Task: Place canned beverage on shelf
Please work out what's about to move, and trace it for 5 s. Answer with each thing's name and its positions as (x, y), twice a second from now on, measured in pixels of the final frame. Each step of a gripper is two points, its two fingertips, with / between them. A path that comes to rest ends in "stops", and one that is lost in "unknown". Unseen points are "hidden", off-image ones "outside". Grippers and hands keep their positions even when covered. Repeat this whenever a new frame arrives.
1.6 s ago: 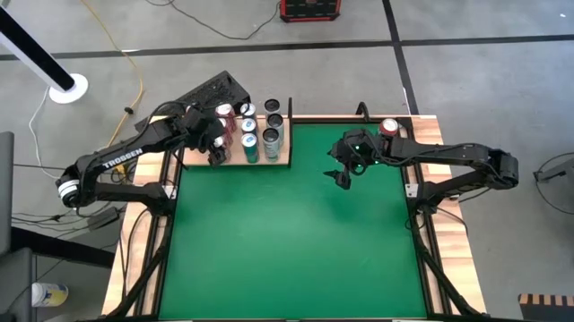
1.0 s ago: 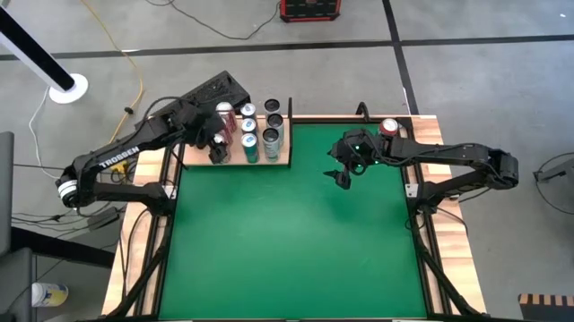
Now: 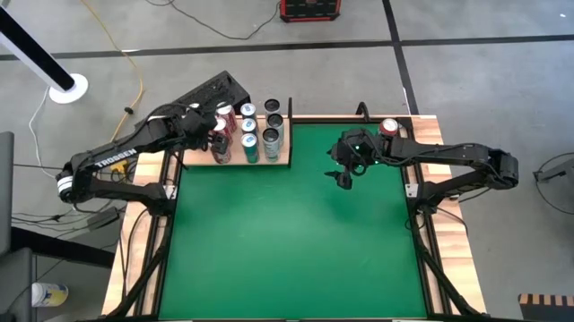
robot's left gripper: (204, 129)/(221, 136) (208, 128)/(224, 136) (210, 135)/(227, 142) (213, 136)/(226, 142) (213, 137)/(225, 144) (216, 137)/(226, 146) (212, 135)/(223, 144) (218, 140)/(227, 149) (214, 139)/(223, 148) stops

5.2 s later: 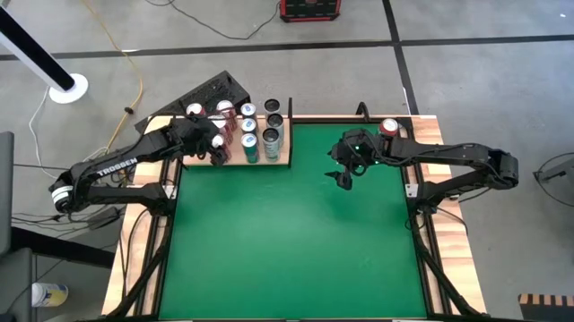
red soda can: (386, 133) (386, 133) (386, 133) (386, 133) (383, 132) (378, 129) (375, 128) (373, 127) (371, 127) (371, 129) (376, 140)
robot's left gripper: (214, 134)/(226, 146) (212, 115)/(226, 128) (217, 115)/(228, 129) (223, 118)/(232, 134) (223, 120)/(232, 136) (223, 120)/(232, 136) (223, 120)/(232, 136) (222, 119)/(231, 134) stops
robot's right gripper: (324, 174)/(327, 155) (326, 165)/(332, 146) (364, 121)/(383, 116) (377, 117)/(398, 118) (381, 129)/(401, 129) (370, 132)/(389, 129) (361, 138)/(376, 133) (357, 139)/(371, 132) (365, 110)/(382, 105) (363, 113)/(379, 111) (355, 126)/(371, 123)

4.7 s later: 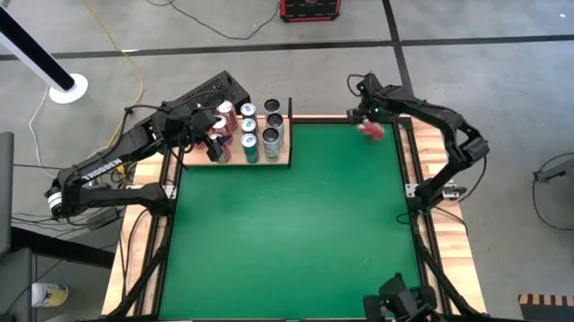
red soda can: (371, 130) (380, 147) (385, 157) (386, 157) (387, 157) (385, 157) (387, 157) (368, 163) (344, 171) (298, 187) (262, 201)
robot's left gripper: (222, 118)/(231, 133) (220, 115)/(230, 131) (222, 117)/(231, 133) (225, 118)/(234, 134) (225, 118)/(234, 133) (225, 118)/(234, 133) (225, 118)/(233, 133) (225, 117)/(233, 133) (228, 119)/(236, 135) (237, 159)/(235, 175) (242, 187)/(239, 203)
robot's right gripper: (358, 119)/(374, 116) (361, 131)/(377, 127) (358, 164)/(371, 153) (373, 163)/(368, 146) (374, 153)/(369, 136) (381, 162)/(373, 145) (389, 166)/(382, 149) (387, 171)/(379, 157) (329, 184)/(325, 167) (274, 213)/(265, 195) (258, 214)/(255, 195)

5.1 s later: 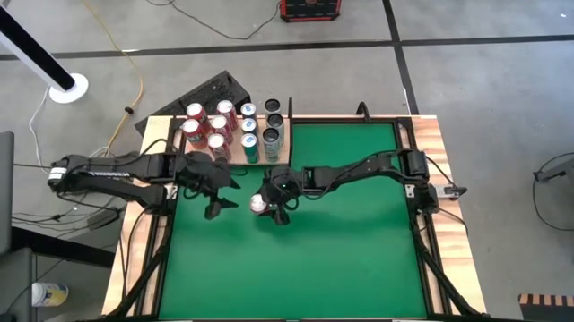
red soda can: (262, 203) (254, 206) (249, 206) stops
robot's left gripper: (241, 188)/(240, 204) (242, 189)/(240, 206) (242, 185)/(240, 202) (255, 193)/(248, 209) (257, 195)/(250, 211) (261, 189)/(255, 206) (271, 183)/(267, 201) (272, 174)/(271, 196) (263, 189)/(256, 213) (256, 194)/(250, 217) (255, 198)/(249, 219)
robot's right gripper: (258, 215)/(255, 196) (256, 213)/(253, 192) (270, 208)/(266, 185) (305, 196)/(306, 174) (309, 196)/(311, 174) stops

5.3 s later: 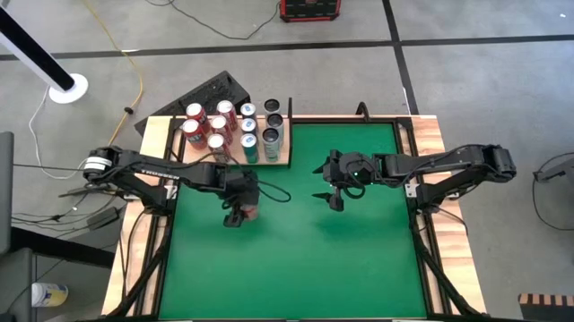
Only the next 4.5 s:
red soda can: (248, 207) (246, 196) (248, 194) (253, 197) (256, 196) stops
robot's left gripper: (253, 199)/(250, 215) (243, 181)/(255, 192) (242, 192)/(259, 197) (247, 191)/(263, 197) (255, 186)/(270, 194) (254, 186)/(269, 195) (254, 185)/(269, 194) (257, 179)/(274, 192) (275, 176)/(268, 200) (273, 182)/(265, 206)
robot's right gripper: (311, 195)/(313, 173) (312, 196)/(313, 173) (316, 198)/(315, 175) stops

